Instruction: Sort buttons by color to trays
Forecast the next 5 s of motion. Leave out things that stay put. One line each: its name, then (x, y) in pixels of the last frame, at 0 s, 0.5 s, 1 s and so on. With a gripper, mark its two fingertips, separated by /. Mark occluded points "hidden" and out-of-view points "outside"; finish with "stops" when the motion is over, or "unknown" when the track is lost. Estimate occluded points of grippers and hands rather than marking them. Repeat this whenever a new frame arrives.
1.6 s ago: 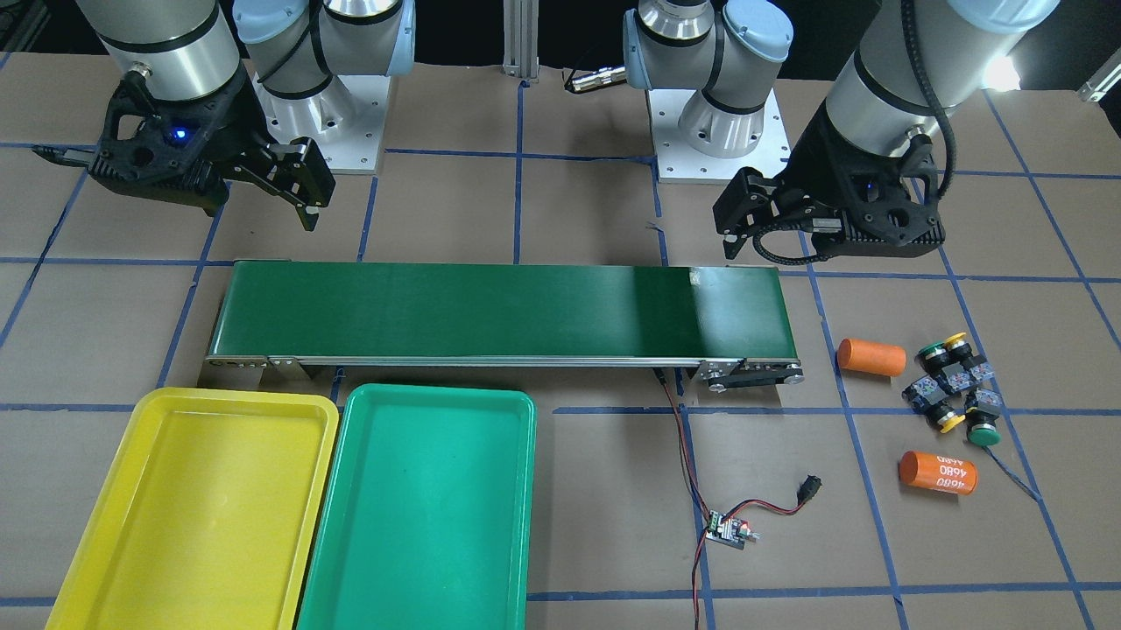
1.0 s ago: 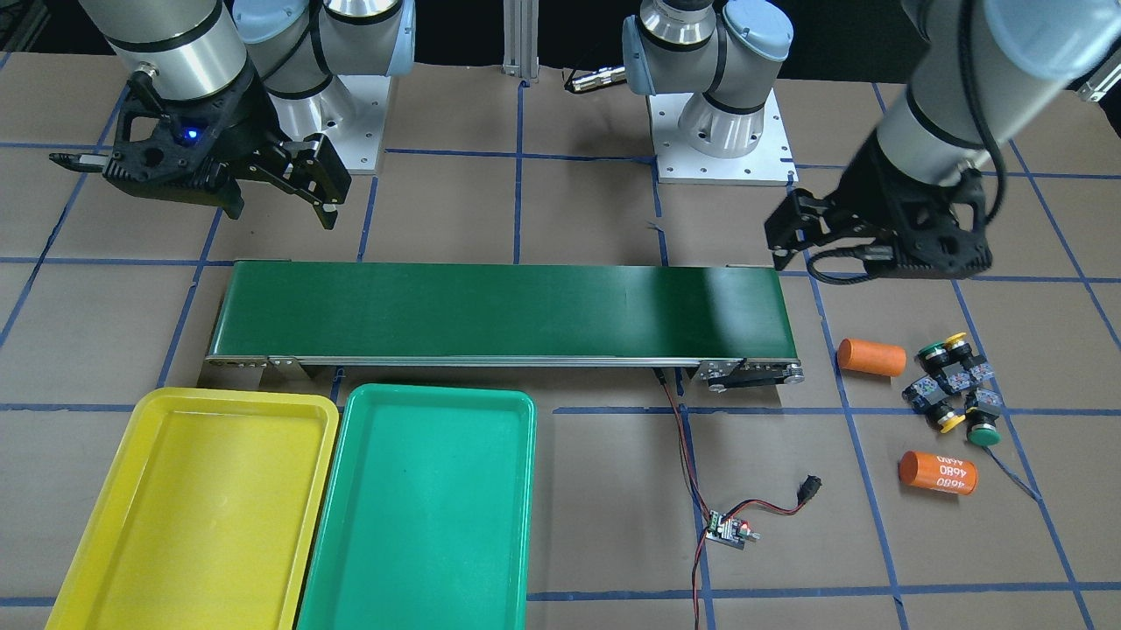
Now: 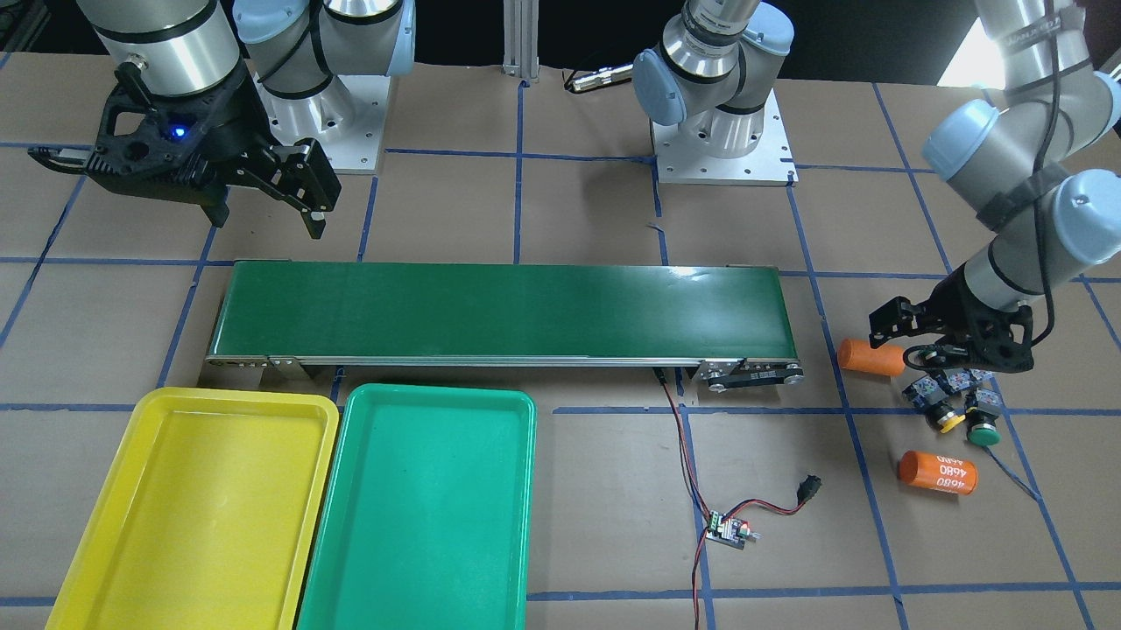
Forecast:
plain orange cylinder: (871, 357) (871, 357) (871, 357) (871, 357) (871, 357) (871, 355) (876, 332) (815, 304) (753, 288) (733, 297) (713, 305)
robot's left gripper: (933, 349)/(873, 342) (910, 366)/(855, 358) (908, 368)/(853, 360) (910, 368)/(854, 359) (899, 368)/(845, 358) (894, 367)/(842, 357) (901, 351)/(849, 343) (850, 303)/(796, 301) (766, 288)/(712, 290) (741, 294)/(688, 297) (746, 304)/(688, 306)

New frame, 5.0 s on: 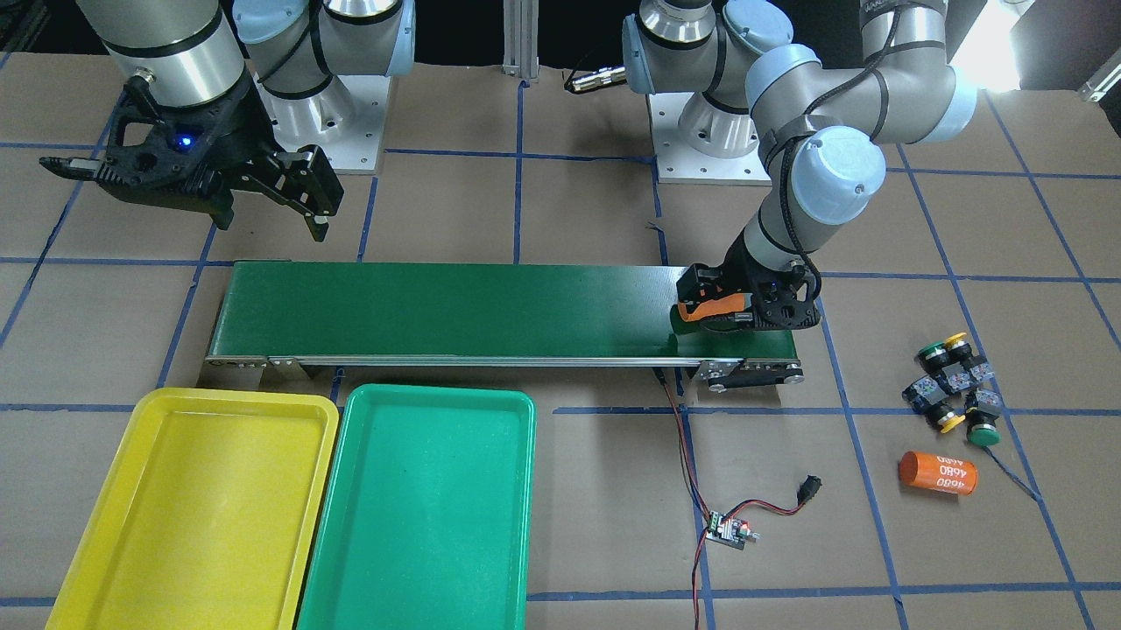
plain orange cylinder: (711, 306) (699, 304) (687, 302) (675, 301) (663, 301) (652, 301) (640, 301) (628, 301) (616, 301) (603, 301) (590, 301)
yellow push button: (934, 404) (934, 404) (934, 404) (934, 404) (934, 404) (934, 404) (936, 404) (939, 403) (937, 401) (932, 398) (916, 382)
robot's left gripper: (749, 305)/(690, 307) (814, 321)/(752, 322) (911, 352)/(851, 346) (943, 388)/(884, 363) (959, 417)/(903, 379) (964, 430)/(910, 387) (963, 424)/(913, 382) (966, 423)/(916, 381) (969, 419)/(919, 376) (952, 416)/(905, 373) (951, 412)/(908, 375)
robot's right gripper: (321, 235)/(234, 224) (322, 236)/(237, 225) (325, 238)/(242, 227) (311, 264)/(238, 257) (332, 279)/(268, 273) (335, 277)/(273, 271) (337, 275)/(274, 270) (337, 270)/(273, 284) (318, 281)/(271, 327) (324, 285)/(302, 338) (321, 288)/(300, 342)

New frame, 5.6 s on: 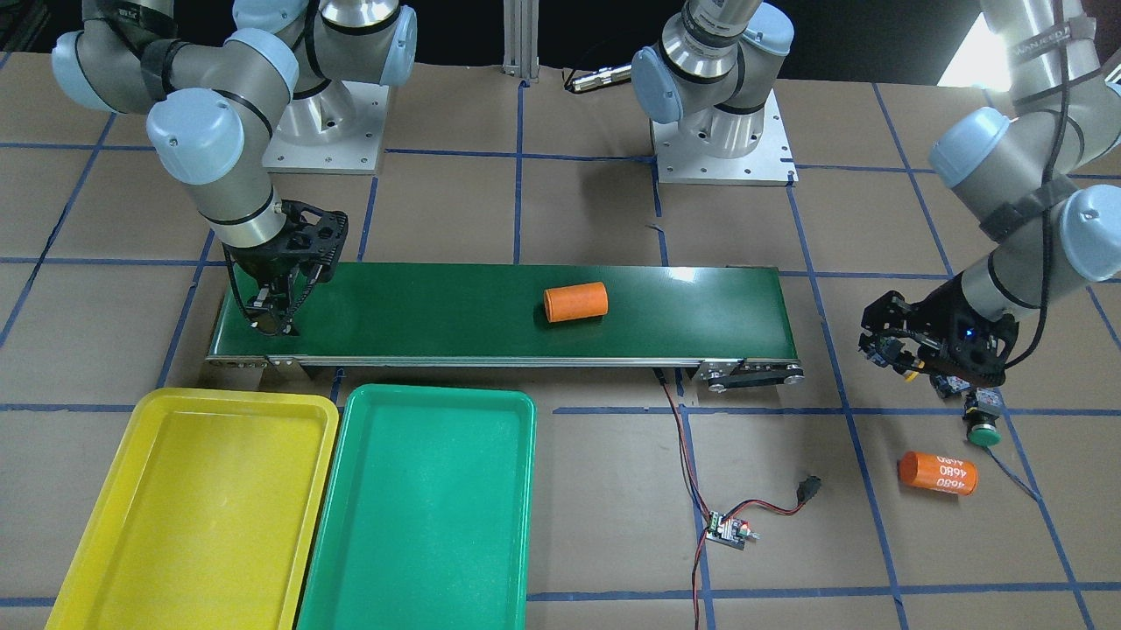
plain orange cylinder: (575, 301) (562, 301) (549, 301) (537, 301) (525, 301) (512, 301) (499, 301) (486, 301) (474, 301) (461, 301) (448, 301)
yellow push button: (892, 357) (806, 325) (739, 305) (707, 307) (682, 308) (669, 308) (655, 308) (642, 308) (630, 308) (618, 308) (606, 308)
robot's left gripper: (912, 366)/(861, 343) (822, 319)/(770, 314) (743, 300)/(692, 304) (719, 300)/(666, 305) (741, 312)/(682, 319) (863, 399)/(800, 403) (956, 475)/(888, 469) (977, 484)/(912, 470) (982, 482)/(918, 467) (976, 480)/(913, 465) (965, 480)/(907, 465)
robot's right gripper: (315, 278)/(296, 331) (323, 265)/(314, 318) (332, 262)/(326, 315) stops

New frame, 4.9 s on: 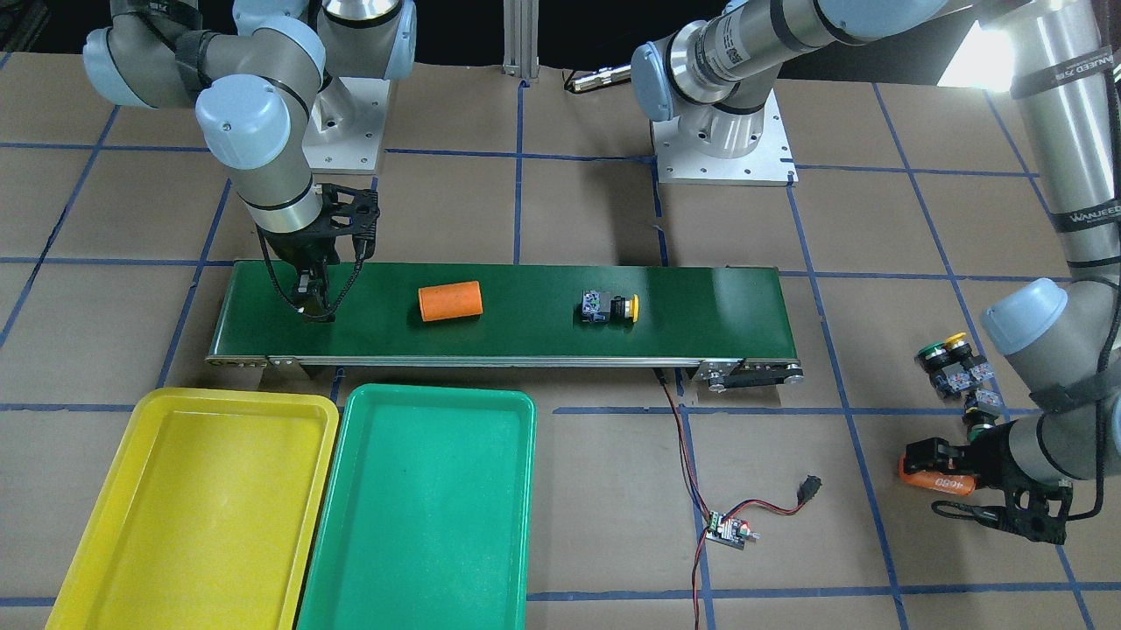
plain orange cylinder: (450, 301) (437, 301) (425, 301) (413, 300) (401, 299) (389, 299) (377, 299) (366, 299) (354, 299) (341, 299) (328, 299)
orange cylinder with white print: (937, 472) (886, 401) (832, 334) (757, 315) (694, 300) (688, 301) (681, 303) (674, 304) (662, 304) (651, 304) (639, 304)
yellow push button: (608, 308) (596, 308) (584, 308) (573, 308) (562, 308) (550, 308) (539, 308) (527, 308) (515, 307) (504, 306) (492, 306)
robot's left gripper: (966, 481)/(906, 465) (953, 441)/(897, 430) (854, 337)/(799, 331) (748, 283)/(693, 284) (720, 298)/(667, 300) (748, 300)/(689, 304) (884, 331)/(824, 334) (997, 383)/(936, 376) (1017, 420)/(957, 407) (1003, 426)/(956, 414) (997, 424)/(971, 418)

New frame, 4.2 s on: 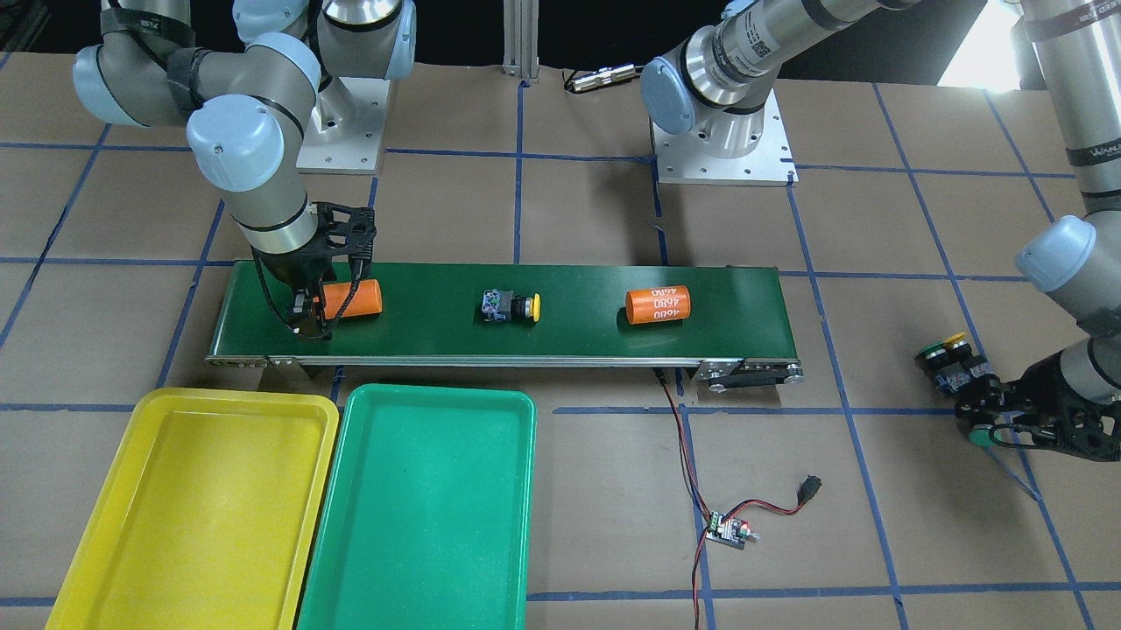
plain orange cylinder: (349, 299) (335, 299) (321, 299) (308, 299) (294, 299) (281, 299) (269, 297) (259, 297) (246, 297) (230, 297) (213, 296)
orange cylinder with white print: (657, 304) (645, 304) (634, 304) (622, 304) (610, 304) (599, 304) (587, 304) (576, 304) (565, 304) (553, 304) (540, 304)
yellow push button: (510, 306) (498, 306) (487, 306) (475, 306) (462, 306) (449, 306) (437, 306) (427, 306) (416, 306) (403, 305) (390, 305)
green push button: (983, 416) (976, 409) (970, 401) (901, 373) (780, 328) (698, 301) (685, 304) (672, 303) (660, 303) (648, 304) (637, 304)
robot's left gripper: (1015, 425)/(957, 411) (989, 424)/(962, 417) (997, 418)/(970, 412) (897, 370)/(871, 366) (762, 317)/(736, 315) (701, 304)/(675, 303) (730, 306)/(679, 304) (819, 316)/(756, 320) (941, 327)/(883, 330) (987, 342)/(934, 347) (978, 364)/(925, 365)

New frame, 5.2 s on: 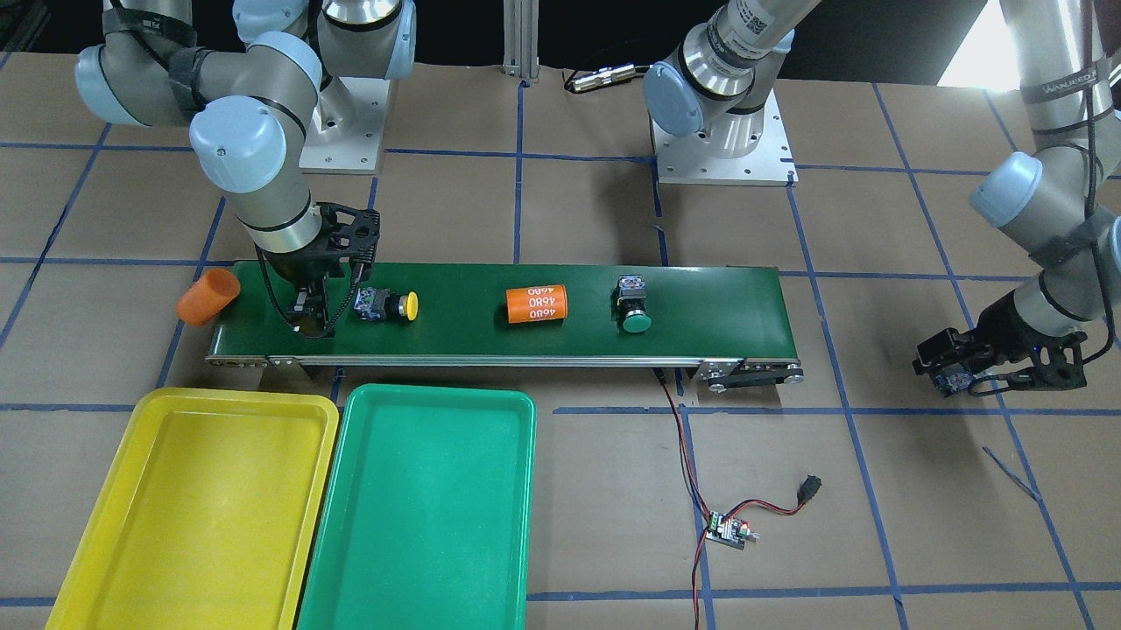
plain orange cylinder: (207, 296) (172, 312) (138, 328) (122, 323) (110, 312) stops
orange cylinder with white print: (536, 304) (524, 304) (512, 304) (500, 304) (488, 303) (475, 303) (462, 303) (450, 303) (437, 303) (425, 303) (413, 303)
yellow push button: (385, 304) (374, 304) (363, 304) (353, 306) (344, 308) (317, 347) (289, 389) (260, 432) stops
green push button: (632, 304) (620, 304) (608, 304) (597, 304) (586, 303) (573, 303) (561, 303) (548, 303) (536, 303) (525, 303) (513, 303)
green push button: (944, 369) (944, 369) (944, 369) (940, 370) (934, 371) (863, 347) (785, 321) (706, 295) (692, 303) (681, 307) (668, 306)
robot's left gripper: (968, 369)/(917, 369) (959, 371)/(909, 370) (966, 373)/(914, 371) (966, 374)/(914, 372) (949, 375)/(912, 375) (944, 372)/(918, 371) (863, 329)/(835, 325) (724, 296)/(696, 290) (707, 307)/(679, 302) (762, 326)/(698, 317) (891, 330)/(830, 336)
robot's right gripper: (340, 278)/(329, 333) (341, 279)/(330, 333) (341, 279)/(330, 333) (339, 286)/(331, 330) (336, 299)/(332, 324) (314, 336)/(307, 362) (253, 388)/(241, 415) (258, 374)/(231, 432) (282, 342)/(257, 402) (341, 287)/(329, 341) (345, 283)/(336, 338)

